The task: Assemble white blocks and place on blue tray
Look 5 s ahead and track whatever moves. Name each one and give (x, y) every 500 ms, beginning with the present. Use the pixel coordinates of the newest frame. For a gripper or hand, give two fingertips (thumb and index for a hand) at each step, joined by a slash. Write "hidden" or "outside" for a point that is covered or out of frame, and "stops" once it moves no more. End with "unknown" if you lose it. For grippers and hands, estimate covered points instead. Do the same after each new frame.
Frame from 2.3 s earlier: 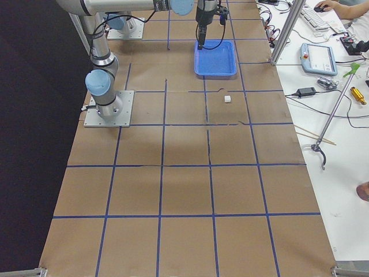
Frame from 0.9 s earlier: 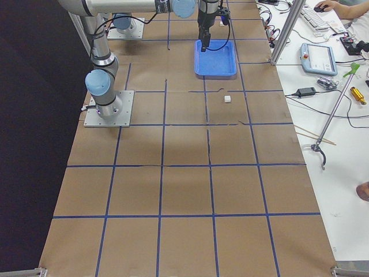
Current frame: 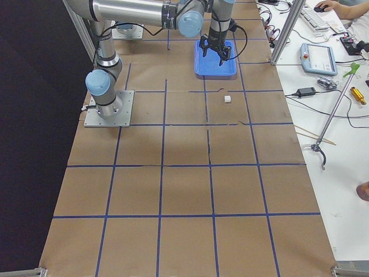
white block: hidden hidden hidden hidden hidden hidden (214, 27) (213, 35) (212, 43) (211, 49) hidden
left gripper: (220, 65)/(204, 57) (231, 73)/(211, 71) (233, 82)/(214, 79) (236, 90)/(218, 88) (236, 95)/(221, 94) (234, 97)/(222, 96) (231, 99)/(224, 99) (233, 95)/(226, 95) (234, 91)/(227, 91) (235, 87)/(228, 86) (231, 79)/(224, 79)
right gripper: outside outside outside outside (220, 25)/(222, 22) (216, 27)/(219, 24) (212, 29)/(216, 26) (210, 36)/(216, 34) (209, 43)/(215, 42) (208, 49)/(214, 49) (208, 52)/(214, 52)

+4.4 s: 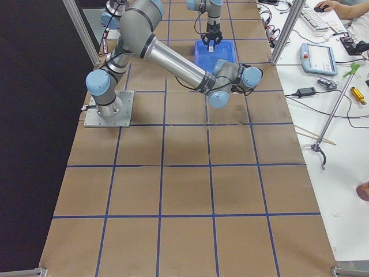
left gripper: (235, 88)/(228, 88) (231, 81)/(224, 80) (227, 73)/(220, 73) (225, 70)/(218, 69) (225, 70)/(218, 69) (224, 66)/(217, 65) (223, 61)/(216, 60) (219, 57)/(213, 57) (216, 59)/(210, 59) (214, 60)/(208, 60) (213, 59)/(206, 59)
right gripper: (208, 49)/(214, 49) (208, 51)/(214, 51) (208, 53)/(214, 53) (207, 50)/(216, 51) (206, 43)/(218, 44) (202, 28)/(214, 26) (197, 10)/(208, 4) (197, 5)/(201, 0) outside outside outside
person's hand: (322, 10)/(315, 8) (322, 10)/(315, 8) (322, 10)/(315, 8) (322, 10)/(315, 8) (322, 10)/(315, 8) (323, 9)/(314, 5) (323, 7)/(314, 2) (319, 15)/(310, 14) (321, 17)/(311, 14) (322, 15)/(312, 12) (322, 10)/(315, 7)

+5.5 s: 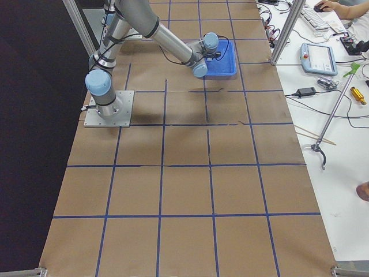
left gripper: (213, 59)/(206, 59) (213, 59)/(206, 59) (212, 59)/(206, 59) (213, 59)/(205, 59) (213, 59)/(205, 59) (215, 59)/(204, 59) (216, 59)/(204, 57) (217, 60)/(205, 54) (218, 61)/(207, 52) (210, 55)/(205, 46) (203, 49)/(202, 41)
person's hand: (322, 10)/(315, 7) (321, 10)/(314, 7) (321, 10)/(314, 7) outside outside outside (320, 9)/(313, 6) (318, 6)/(310, 4) (316, 3)/(308, 3) (321, 5)/(313, 3) (326, 8)/(318, 3)

